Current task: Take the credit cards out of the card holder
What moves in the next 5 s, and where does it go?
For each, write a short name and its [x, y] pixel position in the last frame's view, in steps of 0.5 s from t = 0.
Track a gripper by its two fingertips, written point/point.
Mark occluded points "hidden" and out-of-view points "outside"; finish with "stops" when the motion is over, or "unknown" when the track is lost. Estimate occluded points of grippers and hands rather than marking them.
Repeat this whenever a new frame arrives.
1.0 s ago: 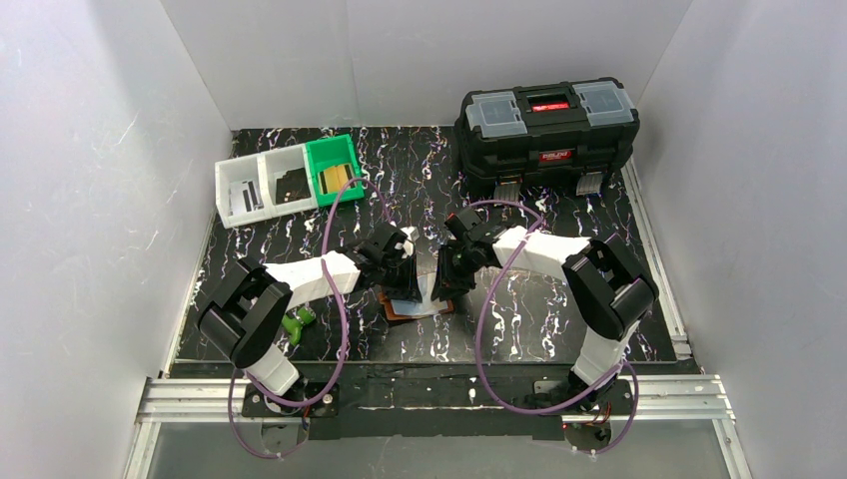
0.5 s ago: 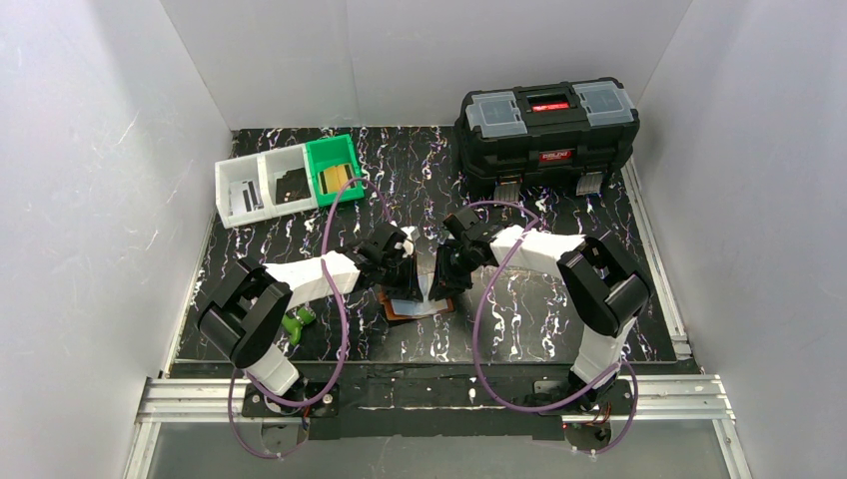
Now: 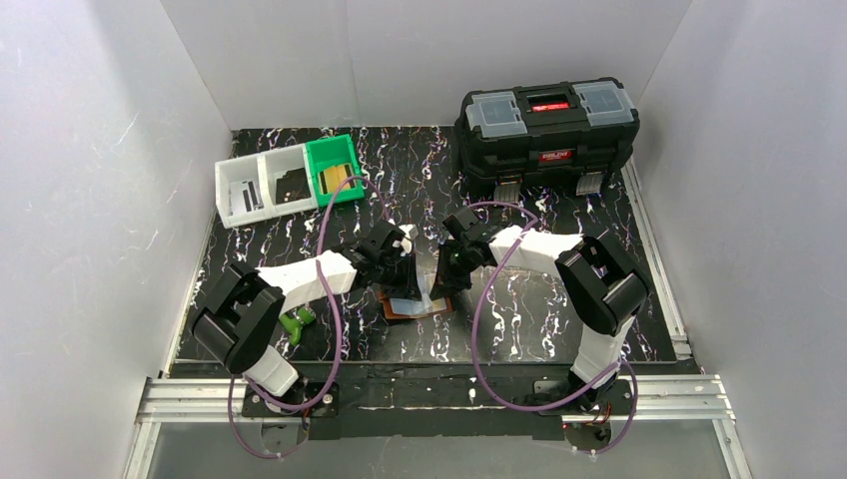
robot's left gripper: [419, 298]/[421, 298] [395, 292]/[405, 293] [386, 300]/[388, 300] stops
robot's right gripper: [431, 297]/[431, 297] [430, 296]/[430, 296] [427, 292]/[427, 292] [414, 287]/[414, 287] [419, 289]/[425, 290] [432, 293]/[434, 293] [422, 297]/[424, 297] [421, 289]/[430, 289] [427, 290]/[437, 291] [426, 295]/[432, 295] [413, 299]/[422, 299]

